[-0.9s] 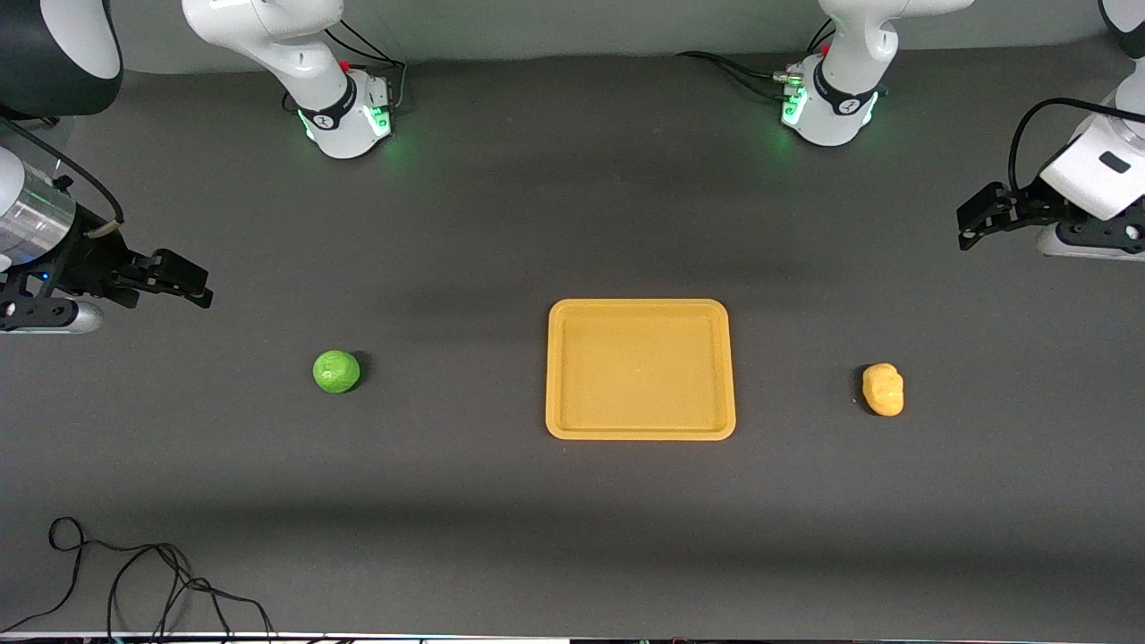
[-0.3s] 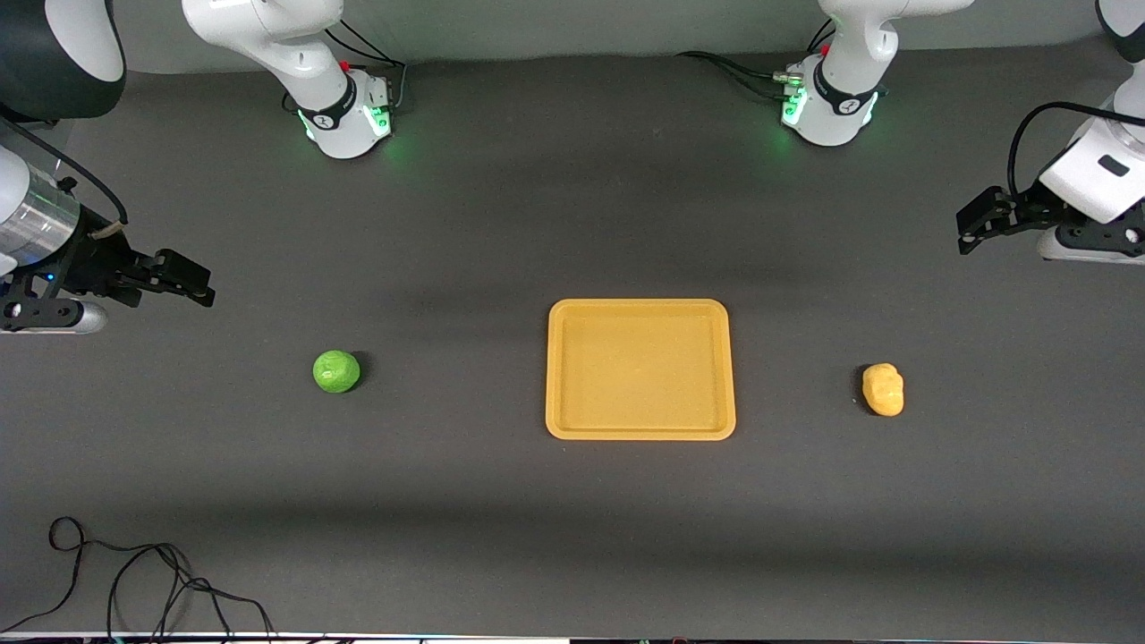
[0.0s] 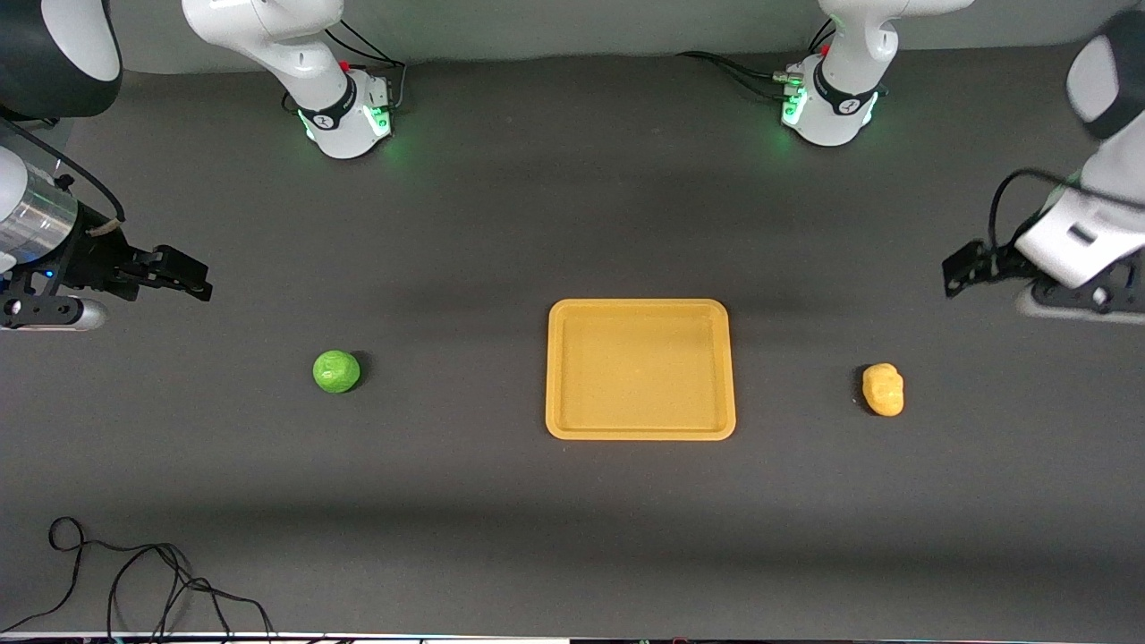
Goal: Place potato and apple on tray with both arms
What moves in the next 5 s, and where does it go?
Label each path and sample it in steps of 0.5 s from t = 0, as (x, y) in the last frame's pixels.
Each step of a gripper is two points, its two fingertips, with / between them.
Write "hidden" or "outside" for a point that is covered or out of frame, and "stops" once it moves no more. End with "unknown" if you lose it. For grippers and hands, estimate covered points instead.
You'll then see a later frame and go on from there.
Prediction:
green apple: (336, 370) (336, 370) (336, 370) (336, 370) (336, 370) (332, 371) (329, 372) (333, 361) (410, 350) (544, 348) (600, 358)
yellow potato: (882, 388) (882, 388) (883, 389) (887, 391) (884, 385) hidden hidden hidden (698, 351) stops
robot's left gripper: (950, 292)/(1022, 297) (892, 378)/(949, 382) (868, 391)/(918, 393) (871, 392)/(903, 393) (863, 380)/(895, 379) (746, 337)/(780, 334) (692, 346)/(722, 343) (682, 355)/(714, 352) (693, 359)/(746, 354) (864, 324)/(931, 325) (967, 287)/(1039, 291)
robot's right gripper: (141, 296)/(208, 295) (148, 296)/(214, 296) (201, 344)/(263, 340) (271, 361)/(323, 358) (298, 380)/(346, 377) (308, 378)/(354, 375) (315, 379)/(350, 376) (308, 364)/(345, 362) (367, 357)/(405, 357) (544, 336)/(582, 343) (580, 356)/(615, 362)

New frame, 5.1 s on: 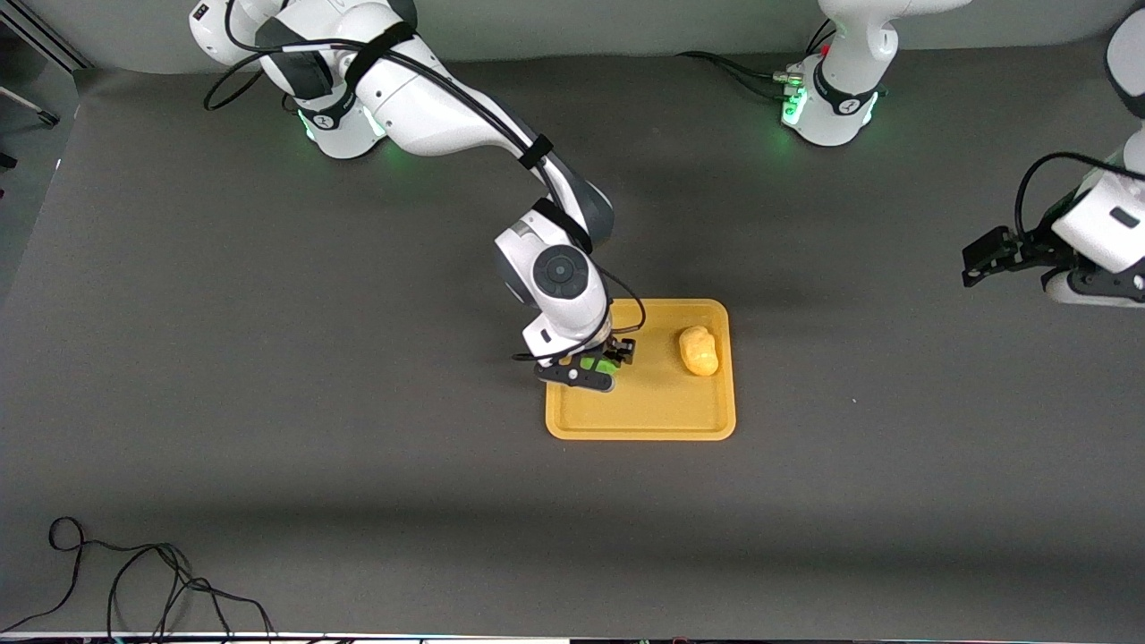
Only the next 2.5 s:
robot's left gripper: (969, 281)/(1042, 285) (969, 253)/(1044, 258) (961, 253)/(1035, 259) (957, 256)/(1030, 261) stops
robot's right gripper: (583, 354)/(618, 361) (579, 355)/(624, 363) (541, 369)/(591, 378) (364, 351)/(420, 355) (243, 306)/(301, 310) (150, 291)/(214, 297)

